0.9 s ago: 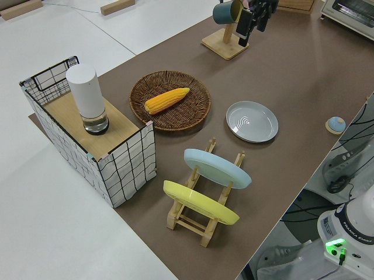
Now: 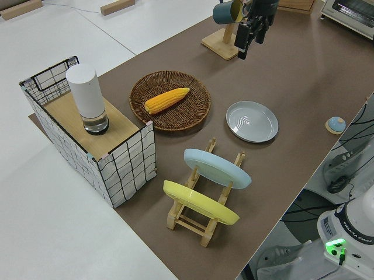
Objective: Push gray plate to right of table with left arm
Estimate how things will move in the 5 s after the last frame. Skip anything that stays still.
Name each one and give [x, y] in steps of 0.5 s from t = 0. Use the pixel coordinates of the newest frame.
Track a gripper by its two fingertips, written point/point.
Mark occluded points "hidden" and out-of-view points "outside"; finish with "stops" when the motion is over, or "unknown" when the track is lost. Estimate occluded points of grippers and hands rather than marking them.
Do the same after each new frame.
gray plate: [252, 121] [252, 121] [252, 121] [252, 121] [252, 121] [252, 121] [252, 121] [254, 121] [257, 121] [277, 105] [297, 89]
black robot gripper: [241, 58]/[259, 43] [241, 75]/[258, 59] [241, 93]/[257, 76] [242, 110]/[256, 93] [243, 124]/[255, 109] [244, 138]/[254, 125] [244, 142]/[253, 132] [245, 141]/[252, 134] [247, 139]/[250, 135] [269, 121]/[272, 118] [292, 103]/[295, 100]

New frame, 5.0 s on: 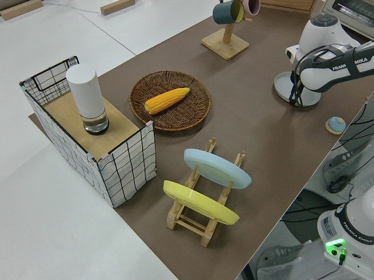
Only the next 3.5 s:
gray plate: [297, 89] [308, 75] [313, 68] [316, 64] stops
black robot gripper: [292, 103]/[295, 100] [303, 89]/[305, 86] [307, 81]/[311, 78] [307, 76]/[312, 71] [294, 73]/[301, 64] [281, 71]/[291, 57] [268, 64]/[279, 47] [252, 48]/[267, 31]

